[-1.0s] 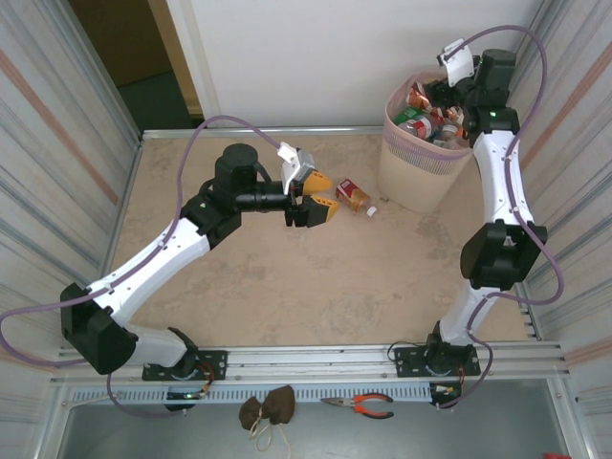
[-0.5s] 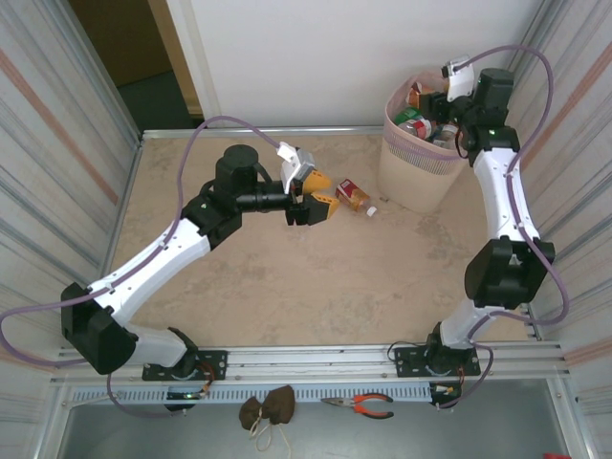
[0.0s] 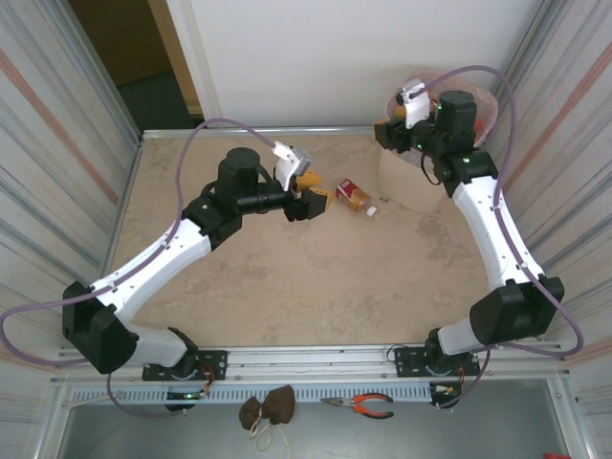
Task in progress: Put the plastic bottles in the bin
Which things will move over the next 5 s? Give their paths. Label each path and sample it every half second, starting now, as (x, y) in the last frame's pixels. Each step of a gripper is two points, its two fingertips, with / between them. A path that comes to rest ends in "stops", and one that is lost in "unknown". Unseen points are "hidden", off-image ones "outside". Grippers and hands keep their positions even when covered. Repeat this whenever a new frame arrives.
amber bottle with red label: (355, 197) (355, 197) (355, 197) (359, 202) (364, 209) (367, 222) (368, 235) (367, 239) stops
robot's left gripper: (321, 181)/(332, 197) (297, 187)/(311, 199) (288, 191)/(304, 202) stops
robot's right gripper: (378, 122)/(397, 112) (335, 164)/(350, 151) (323, 180)/(338, 163) (331, 198)/(346, 180) (339, 211)/(355, 194) (348, 227)/(365, 212) (349, 240)/(366, 223) (354, 252)/(360, 229) (354, 249)/(356, 227) (352, 248)/(354, 230) (349, 250)/(351, 231)

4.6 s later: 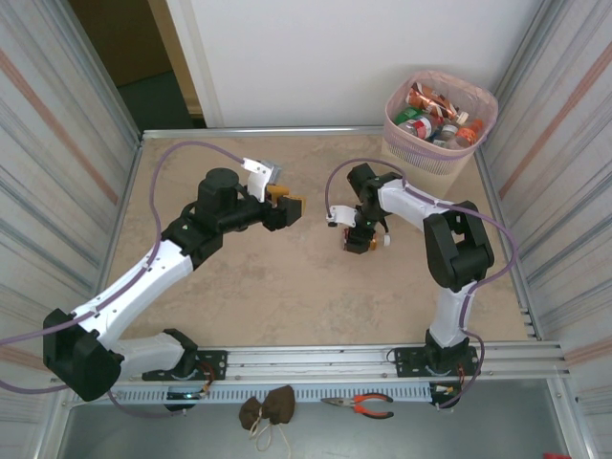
amber bottle with red label: (364, 240) (363, 241) (361, 242) (367, 209) (403, 142) (465, 103) (451, 121) (450, 130) stops
robot's left gripper: (289, 192)/(305, 202) (288, 194)/(303, 204) (287, 194)/(302, 203) (287, 192)/(302, 201) (289, 190)/(304, 199) (286, 187)/(301, 195) (285, 184)/(299, 192) (283, 186)/(298, 193) (270, 187)/(289, 195) (219, 205)/(252, 212) (195, 222)/(229, 227)
robot's right gripper: (351, 248)/(353, 230) (348, 250)/(350, 232) (346, 248)/(347, 233) (344, 218)/(351, 204) (393, 129)/(408, 124) (468, 81)/(481, 88) (455, 106)/(467, 116) (445, 111)/(469, 128) (464, 112)/(495, 125) (440, 183)/(478, 190) (412, 225)/(444, 229)

